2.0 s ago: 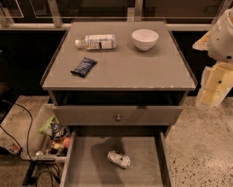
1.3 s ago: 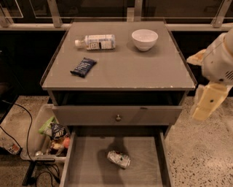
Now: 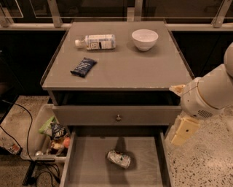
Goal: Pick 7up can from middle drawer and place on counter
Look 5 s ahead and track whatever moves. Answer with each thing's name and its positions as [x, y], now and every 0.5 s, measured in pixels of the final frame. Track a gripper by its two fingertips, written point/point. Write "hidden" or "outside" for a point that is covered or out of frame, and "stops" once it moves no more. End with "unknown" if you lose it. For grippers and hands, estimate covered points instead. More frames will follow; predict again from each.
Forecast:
robot gripper with yellow fingers: [170, 88]/[173, 146] [161, 106]/[160, 159] [155, 121]/[149, 168] [151, 125]/[145, 171] [144, 130]/[137, 174] [136, 136]/[128, 177] [131, 142]/[123, 180] [129, 144]/[120, 180] [129, 144]/[118, 178] [126, 148]/[119, 172] [123, 152]/[119, 166]

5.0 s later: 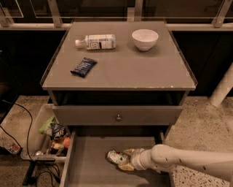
silver 7up can: [118, 158] [118, 158] [120, 157] [124, 153] [132, 147] [142, 134] [145, 129] [153, 117] [165, 96] [160, 89] [152, 76]
robot gripper with yellow fingers: [123, 152]/[119, 166] [124, 152]/[119, 166] [125, 150]/[121, 165] [130, 147]/[125, 163] [137, 140]/[133, 156] [147, 126]/[144, 143] [150, 121]/[147, 138] [158, 108]/[154, 128] [170, 85]/[166, 108] [164, 78]/[161, 101] [157, 66]/[153, 86]

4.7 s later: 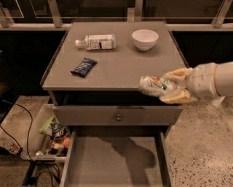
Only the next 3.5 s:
silver 7up can: [159, 87] [149, 70] [140, 53] [136, 54] [132, 60] [132, 60] [132, 61] [134, 62]
robot gripper with yellow fingers: [163, 76]/[160, 98] [155, 61]/[150, 80] [147, 46]/[141, 62] [144, 47]/[135, 61] [139, 53]/[130, 67] [140, 54]/[131, 68] [140, 54]/[131, 68] [144, 49]/[129, 73]

